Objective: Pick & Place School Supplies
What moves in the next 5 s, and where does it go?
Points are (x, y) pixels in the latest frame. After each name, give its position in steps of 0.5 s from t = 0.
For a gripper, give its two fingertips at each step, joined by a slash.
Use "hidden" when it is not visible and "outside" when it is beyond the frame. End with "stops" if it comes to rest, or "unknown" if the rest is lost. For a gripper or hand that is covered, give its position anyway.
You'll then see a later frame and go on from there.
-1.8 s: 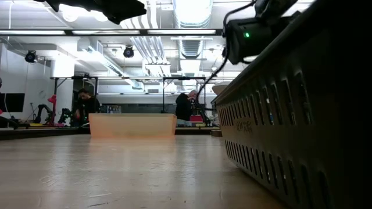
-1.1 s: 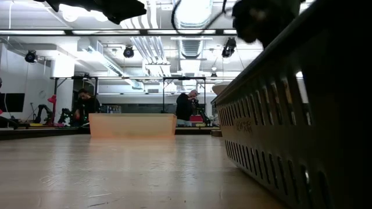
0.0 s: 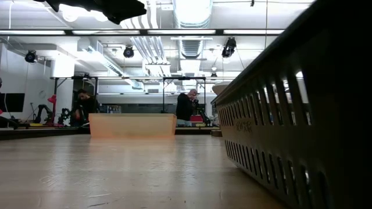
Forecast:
yellow and green marker box: hidden (294, 1) (287, 2) (290, 32) (296, 73) (291, 83) (285, 90) (280, 96) (277, 93) (271, 96) (266, 99)
robot's right gripper: outside outside outside outside (304, 45)/(303, 46) (268, 65)/(267, 65) (264, 67)/(264, 67) (263, 70)/(262, 70) (256, 64)/(256, 64) (259, 61)/(253, 68) (261, 57)/(249, 71)

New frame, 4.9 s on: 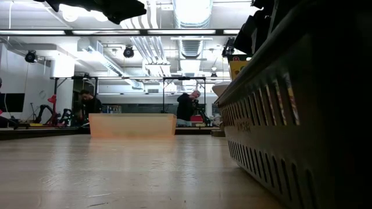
robot's right gripper: (261, 57)/(249, 71) (258, 57)/(245, 74) (260, 51)/(244, 75) (243, 20)/(232, 48) (274, 16)/(258, 39) (280, 10)/(265, 32) (272, 14)/(265, 30) (324, 30)/(311, 44) (365, 47)/(345, 65) outside/(364, 94) outside

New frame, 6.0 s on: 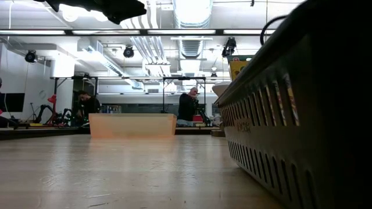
robot's right gripper: outside outside outside outside outside outside outside (364, 126)/(364, 126) (355, 74)/(355, 74) outside outside

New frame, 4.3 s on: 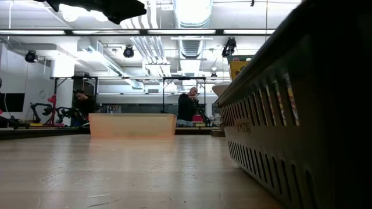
yellow and green marker box: (266, 99) (266, 99) (266, 99) (266, 99) (266, 99) (266, 99) (266, 99) (295, 102) stops
yellow crayon box: hidden hidden hidden hidden hidden (272, 7) (277, 75) (287, 87) (284, 89) (281, 91) (281, 95)
gray slotted plastic basket: (302, 116) (302, 116) (302, 116) (302, 116) (302, 116) (302, 116) (302, 116) (316, 113) stops
robot's right gripper: (315, 14)/(315, 14) outside outside outside outside outside (276, 53)/(276, 53) (288, 67)/(288, 67) (284, 67)/(284, 67) (283, 54)/(280, 57) (276, 37)/(265, 55)

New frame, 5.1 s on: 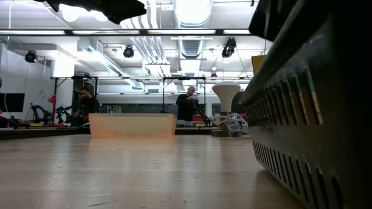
robot's right gripper: (270, 30)/(260, 48) outside/(255, 14) (279, 31)/(281, 40) (286, 48)/(284, 53) (283, 65)/(273, 72) (266, 92)/(256, 98) (258, 108)/(248, 113) (264, 124)/(254, 129) (269, 129)/(259, 134) (256, 125)/(247, 130) (259, 124)/(245, 131)

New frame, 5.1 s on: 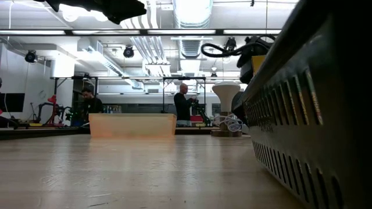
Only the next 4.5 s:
flat yellow colored pencil box: hidden hidden hidden hidden hidden hidden hidden hidden (264, 146) (253, 145)
robot's right gripper: (260, 125)/(247, 132) (268, 128)/(254, 133) (272, 136)/(260, 141) (268, 138)/(257, 143) (270, 144)/(260, 146) (274, 146)/(263, 147) (269, 146)/(261, 146) (263, 149)/(257, 149) (253, 152)/(250, 152) (247, 150)/(247, 150)

